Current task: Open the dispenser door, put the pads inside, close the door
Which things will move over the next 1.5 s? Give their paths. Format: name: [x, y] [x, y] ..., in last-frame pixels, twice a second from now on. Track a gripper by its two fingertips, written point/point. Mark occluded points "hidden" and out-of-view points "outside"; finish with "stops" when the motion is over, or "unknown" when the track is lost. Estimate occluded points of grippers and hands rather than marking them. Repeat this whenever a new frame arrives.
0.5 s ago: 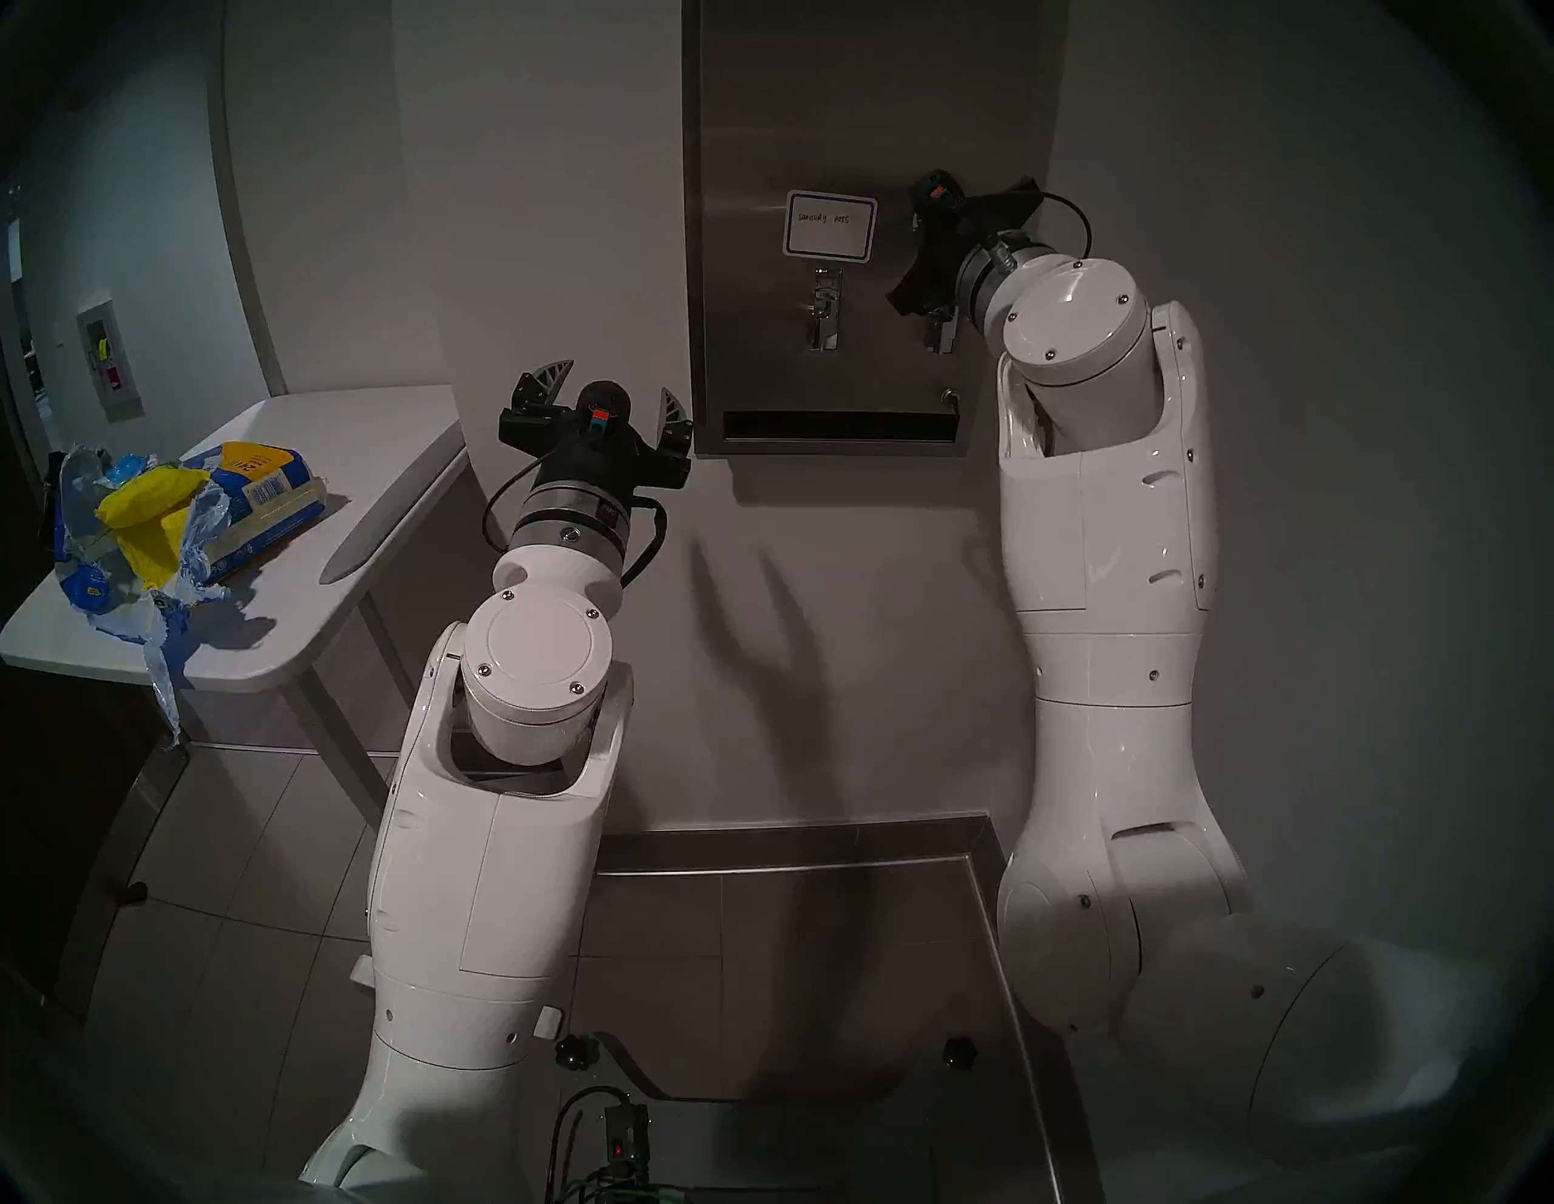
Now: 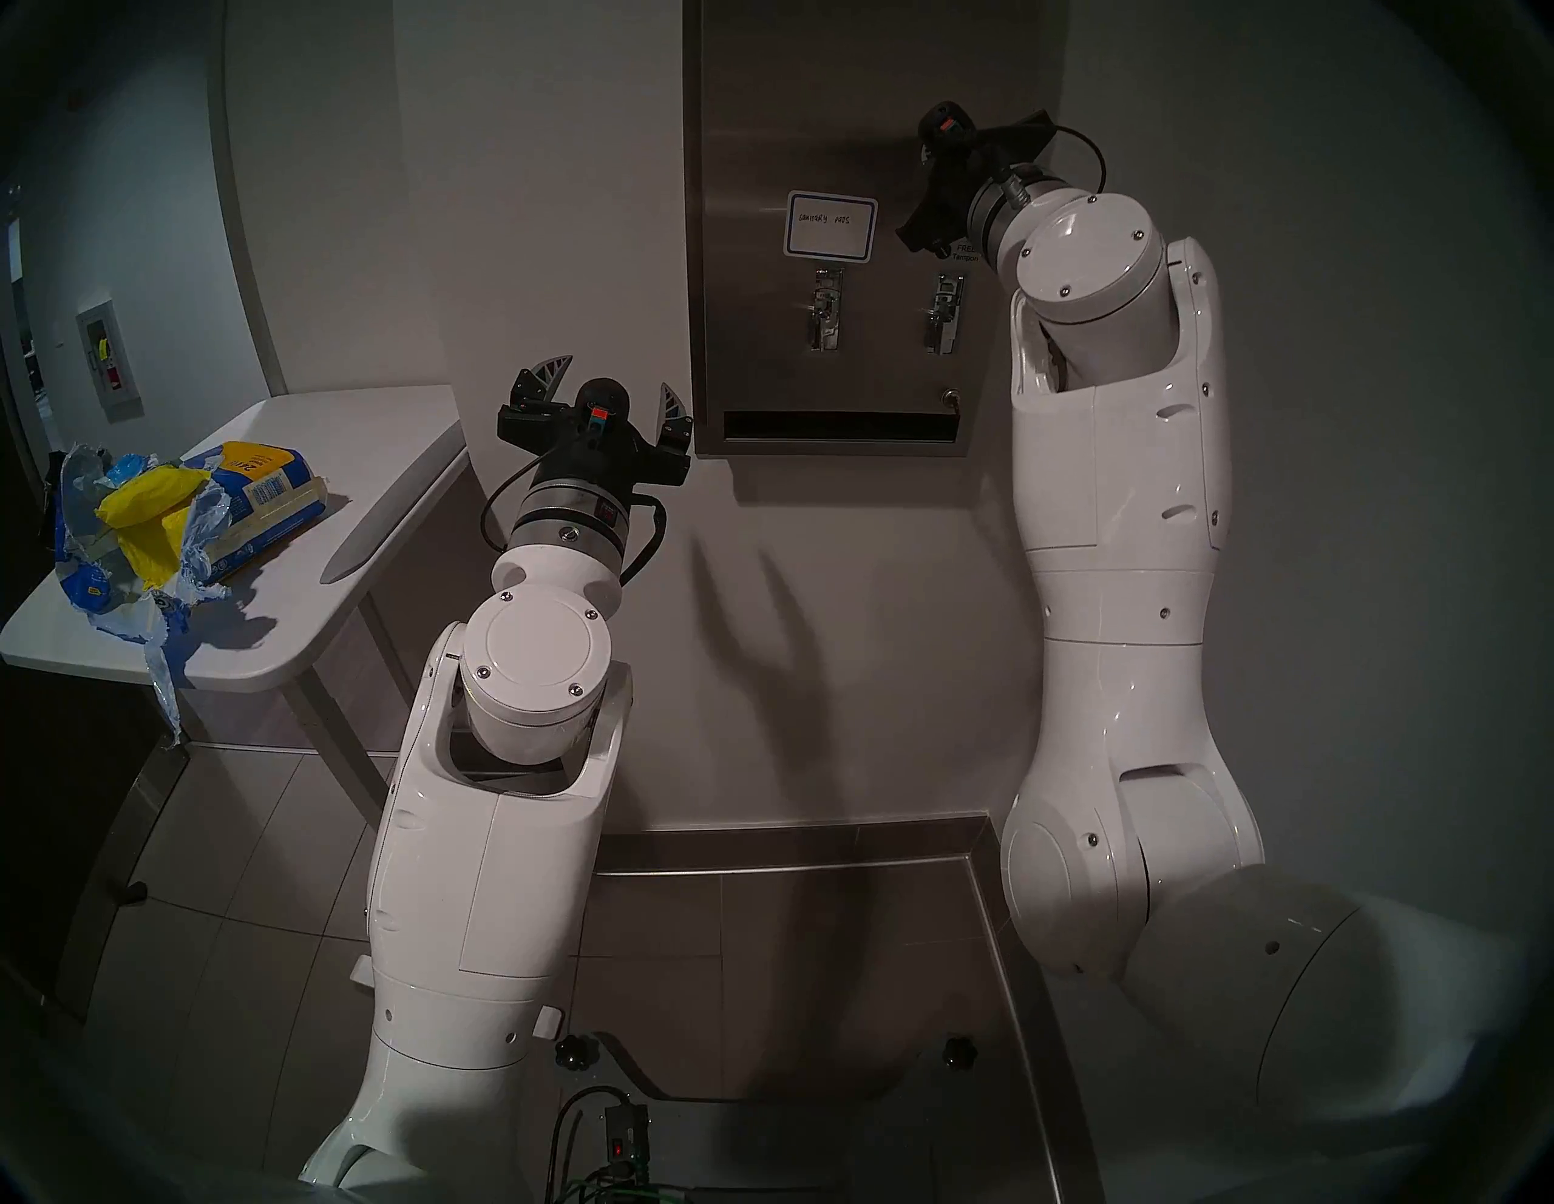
robot's right gripper: [953, 151]/[951, 153] [1011, 108]/[1009, 109] [1087, 186]/[1085, 188] [1119, 302]/[1117, 303]

